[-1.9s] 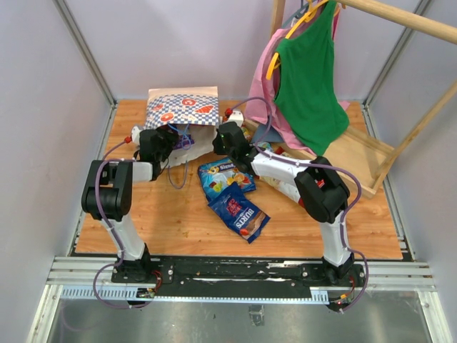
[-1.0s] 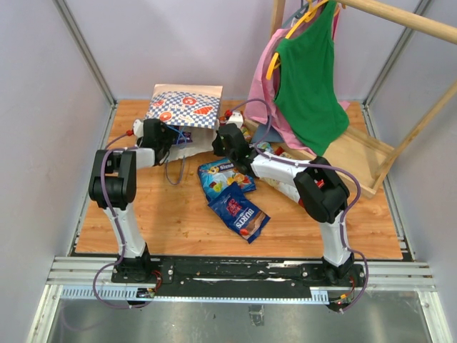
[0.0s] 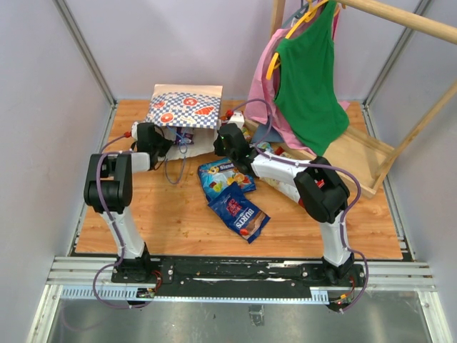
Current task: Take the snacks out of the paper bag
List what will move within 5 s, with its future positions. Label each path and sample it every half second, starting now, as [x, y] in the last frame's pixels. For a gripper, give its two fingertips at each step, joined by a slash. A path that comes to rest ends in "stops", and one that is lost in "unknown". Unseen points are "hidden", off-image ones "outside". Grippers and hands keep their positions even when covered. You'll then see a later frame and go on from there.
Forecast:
checkered paper bag: [184, 121] [183, 124] [183, 126] [183, 126] [183, 126] [183, 126] [184, 120] [186, 115] [187, 108] [189, 101] [191, 104]
purple snack packet: [182, 135] [180, 148] [180, 172] [189, 194] [183, 195] stops
robot's left gripper: [172, 142]/[172, 142] [173, 139]/[173, 139] [171, 164]/[171, 164] [179, 197]/[181, 194] [167, 180]/[180, 169] [162, 151]/[178, 140] [162, 126]/[179, 116] [160, 113]/[174, 100] [176, 95]/[186, 82] [182, 88]/[195, 73] [178, 100]/[193, 88]
robot's right gripper: [215, 143]/[216, 143] [217, 142]/[217, 142] [217, 143]/[217, 143] [216, 143]/[216, 143] [215, 143]/[215, 143] [213, 144]/[213, 144] [212, 141]/[212, 141] [207, 141]/[207, 141] [203, 139]/[203, 139] [206, 133]/[206, 133] [215, 135]/[215, 135]

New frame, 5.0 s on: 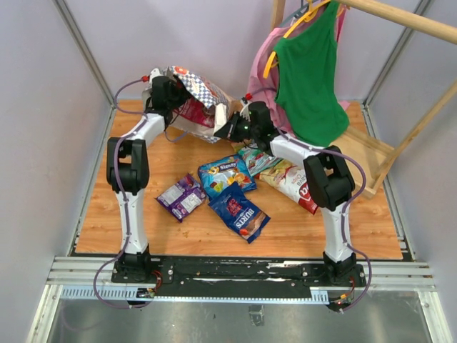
checkered paper bag: [191, 104] [194, 106] [191, 109] [190, 108] [189, 108] [182, 110] [181, 105] [183, 101] stops
robot's left gripper: [177, 99]/[193, 88] [167, 96]/[187, 86] [165, 116]/[185, 109] [170, 114]/[188, 111] [189, 133]/[197, 132] [181, 105]/[194, 103] [178, 108]/[198, 102] [171, 100]/[190, 91] [170, 94]/[188, 86] [181, 97]/[189, 94] [180, 95]/[180, 95]

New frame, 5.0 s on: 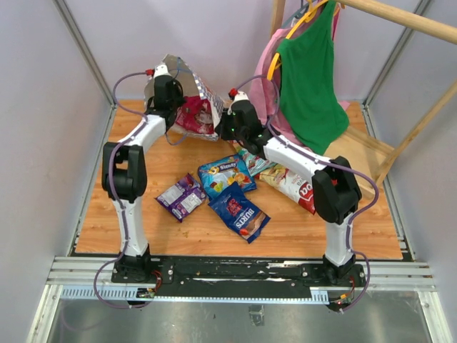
checkered paper bag: [184, 101] [179, 106] [171, 107] [171, 115] [171, 122] [184, 130] [190, 129] [187, 130] [182, 131] [182, 134] [182, 137]
pink crisp packet: [193, 115] [176, 111] [176, 120] [185, 136] [195, 152] [204, 169] [202, 177] [205, 161] [208, 137] [213, 145] [219, 155]
robot's left gripper: [179, 94]/[179, 94] [161, 75]/[161, 75] [164, 83]/[164, 83] [163, 116]/[163, 116] [188, 123]/[188, 123] [204, 148]/[204, 148] [201, 153]/[201, 153] [204, 147]/[204, 147] [205, 110]/[205, 110] [212, 106]/[213, 106] [206, 155]/[208, 155]
robot's right gripper: [216, 129]/[216, 129] [211, 129]/[212, 129] [206, 121]/[207, 121] [201, 113]/[201, 113] [209, 111]/[209, 112] [217, 113]/[217, 114] [227, 108]/[227, 108] [235, 117]/[235, 117] [225, 119]/[225, 119] [221, 111]/[221, 111] [223, 115]/[223, 114]

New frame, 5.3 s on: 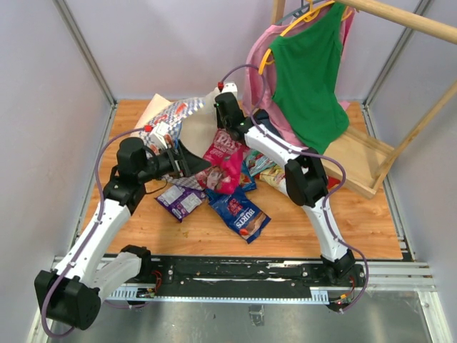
checkered paper bag: [182, 139] [186, 134] [182, 133] [179, 134] [182, 123] [176, 112] [170, 108] [167, 109] stops
pink crisp packet: [222, 162] [224, 159] [224, 161] [222, 162] [208, 156] [188, 152] [177, 150] stops
green tank top on hanger: [310, 82] [310, 82] [311, 81] [311, 82] [315, 81] [324, 79] [323, 83] [317, 85] stops
pink top on hanger: [293, 81] [293, 81] [293, 81] [293, 82] [298, 79] [308, 76] [308, 79] [301, 83] [295, 84] [291, 84] [291, 84]
robot's left gripper: [199, 165]/[211, 163] [176, 134]/[195, 134] [180, 178]/[198, 172] [179, 166]/[198, 159] [166, 139]/[188, 131] [148, 116]/[168, 108] [151, 110]/[171, 104] [147, 157]/[166, 145] [148, 170]/[163, 157] [148, 162]/[155, 154] [151, 158]/[157, 151]
robot's right gripper: [223, 117]/[223, 117] [227, 115]/[227, 115] [228, 120]/[228, 120] [223, 119]/[223, 119] [204, 100]/[227, 100] [246, 102]/[270, 105] [240, 130]/[263, 129] [209, 140]/[225, 137] [195, 144]/[203, 142] [197, 148]/[201, 148] [198, 147]/[199, 147]

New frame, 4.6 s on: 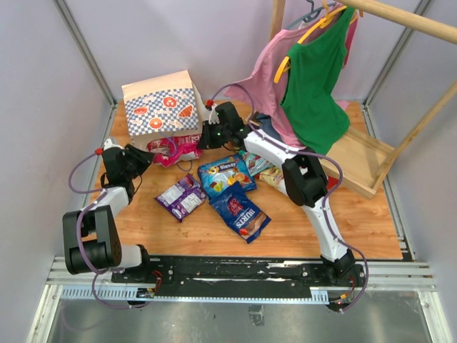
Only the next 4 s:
pink crisp packet: [175, 149] [175, 149] [175, 150] [178, 151] [186, 156] [161, 176] [122, 190] [138, 201] [138, 201]
robot's left gripper: [148, 159]/[153, 154] [152, 159]/[158, 150] [158, 159]/[160, 156] [155, 155]/[155, 155] [140, 143]/[144, 139] [111, 115]/[130, 102] [93, 105]/[116, 90] [108, 135]/[128, 120] [124, 138]/[143, 130]
robot's right gripper: [198, 148]/[199, 147] [198, 147]/[199, 147] [198, 147]/[198, 147] [200, 150]/[200, 150] [197, 135]/[197, 135] [163, 155]/[163, 155] [129, 176]/[129, 176] [166, 183]/[177, 178] [210, 135]/[227, 125]

